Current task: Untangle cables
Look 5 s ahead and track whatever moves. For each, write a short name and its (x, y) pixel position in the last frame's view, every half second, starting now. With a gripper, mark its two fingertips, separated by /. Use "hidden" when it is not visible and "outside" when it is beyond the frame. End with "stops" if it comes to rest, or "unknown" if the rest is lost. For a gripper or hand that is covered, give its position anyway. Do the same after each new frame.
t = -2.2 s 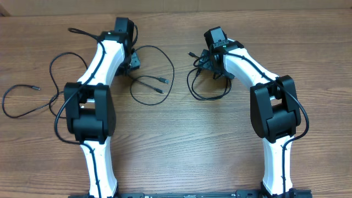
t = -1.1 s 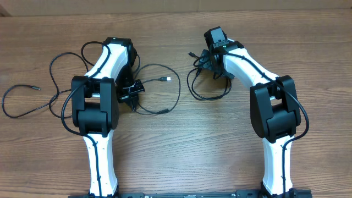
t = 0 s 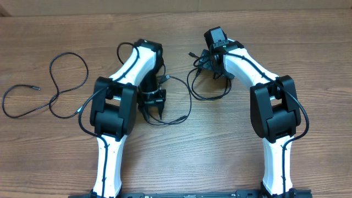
black single-loop USB cable: (167, 102) (167, 102) (167, 103) (167, 103) (163, 98) (153, 96) (150, 95) (151, 95) stops
robot's left gripper: (149, 119)/(160, 118) (147, 75)/(161, 78) (151, 79)/(163, 84) (161, 84)/(161, 84) (128, 82)/(128, 82) (113, 78)/(114, 78) (125, 95)/(140, 92) (134, 113)/(139, 110) (132, 115)/(136, 111) (134, 115)/(138, 110) (140, 113)/(142, 112)

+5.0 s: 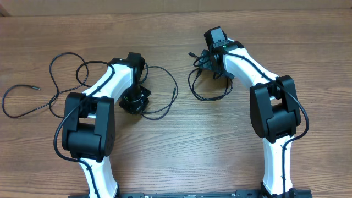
black single-loop USB cable: (153, 95) (152, 97) (142, 95) (125, 90) (96, 90) (93, 96) (91, 94) (87, 93) stops
robot's left gripper: (140, 113)/(142, 112) (141, 119)/(141, 118) (122, 106)/(122, 106) (96, 78)/(96, 78) (40, 87)/(43, 86) (59, 92)/(79, 77) (101, 97)/(123, 87) (116, 103)/(132, 99) (92, 109)/(93, 108) (89, 114)/(89, 114) (92, 107)/(99, 99)

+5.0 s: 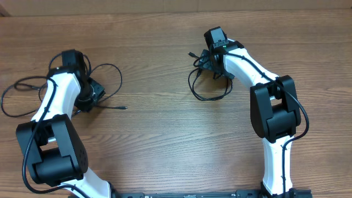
black coiled USB cable: (210, 81) (210, 81) (210, 81) (210, 81) (210, 81) (209, 81) (208, 81) (189, 85) (170, 89) (166, 90) (166, 90)
robot's left gripper: (92, 107)/(99, 99) (92, 113)/(95, 104) (91, 113)/(94, 102) (90, 109)/(90, 109) (70, 102)/(70, 101) (78, 105)/(91, 92) (108, 104)/(129, 89) (114, 103)/(132, 91) (130, 100)/(144, 93) (155, 95)/(160, 94) (175, 91)/(179, 92)
robot's right gripper: (206, 64)/(227, 72) (206, 64)/(227, 72) (206, 64)/(227, 72) (206, 64)/(227, 72) (206, 64)/(227, 72) (206, 64)/(227, 72) (203, 65)/(225, 72) (167, 79)/(187, 89) (207, 66)/(224, 81) (246, 73)/(265, 87) (248, 56)/(265, 71)

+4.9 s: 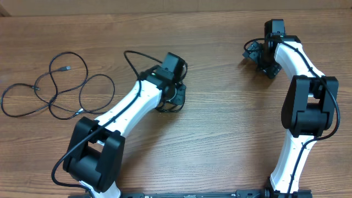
black coiled USB cable: (166, 90) (166, 90) (166, 90) (166, 90) (166, 90) (166, 90) (166, 90) (166, 90) (173, 86) (177, 76) (165, 72)
robot's left gripper: (172, 95)/(177, 96) (171, 93)/(177, 95) (171, 100)/(175, 102) (173, 104)/(177, 106) (172, 105)/(177, 109) (173, 103)/(179, 107) (172, 104)/(175, 107) (171, 107)/(172, 107) (175, 86)/(175, 86) (158, 44)/(160, 44) (153, 60)/(164, 63)

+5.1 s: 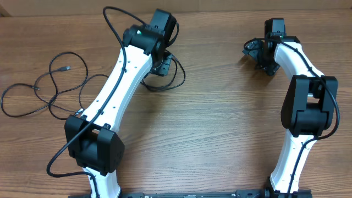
black coiled USB cable: (162, 71) (162, 71) (162, 72) (163, 77) (164, 90) (164, 92) (164, 94) (161, 96) (116, 96) (71, 96) (38, 95)
robot's left gripper: (147, 65)/(158, 67) (148, 75)/(159, 75) (163, 78)/(175, 86) (161, 88)/(173, 99) (167, 107)/(175, 118) (168, 108)/(174, 115) (166, 111)/(166, 111) (167, 112)/(167, 112) (159, 70)/(159, 70) (70, 54)/(70, 54) (22, 79)/(22, 79)

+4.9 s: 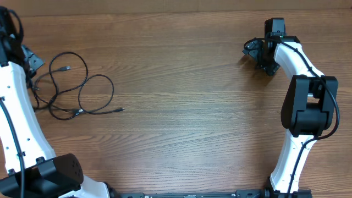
black coiled USB cable: (35, 96) (47, 94) (58, 93) (65, 93) stops
robot's left gripper: (23, 77)/(23, 77) (34, 80)/(34, 80) (54, 81)/(55, 80) (76, 93)/(97, 76) (124, 95)/(147, 89) (136, 92)/(159, 90) (135, 81)/(158, 80) (135, 81)/(158, 80) (135, 81)/(158, 80) (136, 80)/(159, 78) (129, 53)/(157, 50)

